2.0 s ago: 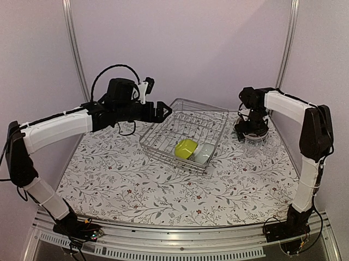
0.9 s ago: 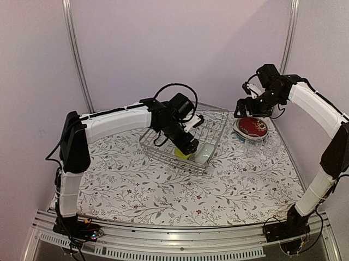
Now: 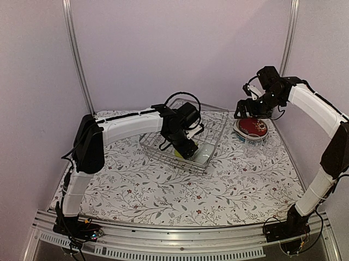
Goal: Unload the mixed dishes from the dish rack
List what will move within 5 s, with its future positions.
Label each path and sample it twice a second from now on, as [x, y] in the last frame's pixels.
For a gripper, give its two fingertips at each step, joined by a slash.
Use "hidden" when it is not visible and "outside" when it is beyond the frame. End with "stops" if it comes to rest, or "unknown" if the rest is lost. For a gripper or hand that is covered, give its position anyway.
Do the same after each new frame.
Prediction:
lime green bowl: [186, 148] [185, 146] [185, 144] [184, 141] [183, 137] [178, 120] [179, 115] [180, 112] [182, 113] [190, 112] [221, 128]
robot's left gripper: [180, 144]/[192, 157] [179, 144]/[189, 154] [179, 144]/[188, 153] [177, 139]/[186, 148] [175, 135]/[185, 144] [171, 123]/[181, 130] [172, 117]/[183, 123] [174, 114]/[185, 120] [177, 114]/[188, 121] [173, 110]/[192, 121] [172, 108]/[191, 119]
robot's right gripper: [235, 117]/[253, 117] [235, 117]/[253, 117] [235, 117]/[253, 117] [235, 117]/[252, 117] [235, 117]/[252, 118] [224, 109]/[238, 114] [198, 98]/[206, 108] [185, 104]/[190, 112] [182, 104]/[183, 106] [185, 106]/[185, 106] [219, 111]/[220, 111]

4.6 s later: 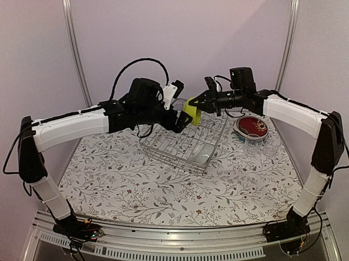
lime green bowl: [192, 111] [229, 133] [256, 152] [264, 162] [268, 168] stops
robot's left gripper: [173, 109]/[192, 120] [172, 108]/[191, 119] [174, 107]/[193, 118] [175, 108]/[194, 118] [174, 109]/[193, 119] [174, 112]/[193, 123] [180, 122]/[197, 133] [187, 135]/[200, 149] [192, 142]/[202, 156] [193, 149]/[204, 163] [194, 148]/[205, 162]
robot's right gripper: [190, 104]/[191, 104] [226, 118]/[226, 118] [251, 157]/[252, 157] [257, 164]/[257, 164] [258, 168]/[258, 168] [254, 168]/[259, 168] [251, 148]/[265, 149] [250, 142]/[266, 143] stops

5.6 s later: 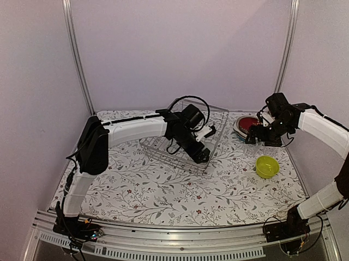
pale blue-white bowl: [204, 153] [204, 149] [203, 148] [200, 144] [199, 139] [198, 131] [198, 128] [198, 126] [198, 125] [212, 127] [248, 132]
robot's left gripper: [195, 149]/[207, 162] [196, 147]/[207, 158] [196, 146]/[205, 156] [192, 144]/[202, 154] [191, 139]/[201, 149] [190, 132]/[201, 141] [191, 128]/[203, 137] [191, 129]/[203, 138] [191, 126]/[204, 135] [185, 111]/[203, 124] [183, 114]/[201, 127]
robot's right gripper: [246, 142]/[265, 144] [246, 142]/[265, 145] [246, 142]/[265, 145] [245, 142]/[263, 145] [238, 133]/[253, 139] [218, 124]/[230, 133] [207, 121]/[213, 127] [202, 118]/[205, 122] [200, 116]/[200, 117] [209, 120]/[209, 120] [243, 125]/[244, 126]

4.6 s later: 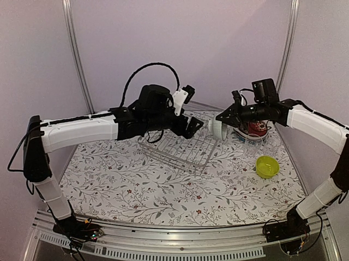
pale blue-white bowl: [218, 128] [256, 137] [276, 157] [274, 159] [271, 161] [270, 163] stops
robot's right gripper: [217, 119]/[217, 119] [252, 133]/[253, 133] [267, 153]/[268, 153] [261, 157]/[262, 157] [261, 160]/[261, 160] [259, 162]/[262, 161] [257, 162]/[262, 162] [259, 162]/[259, 162] [260, 164]/[261, 164] [261, 165]/[262, 164] [257, 160]/[266, 159]

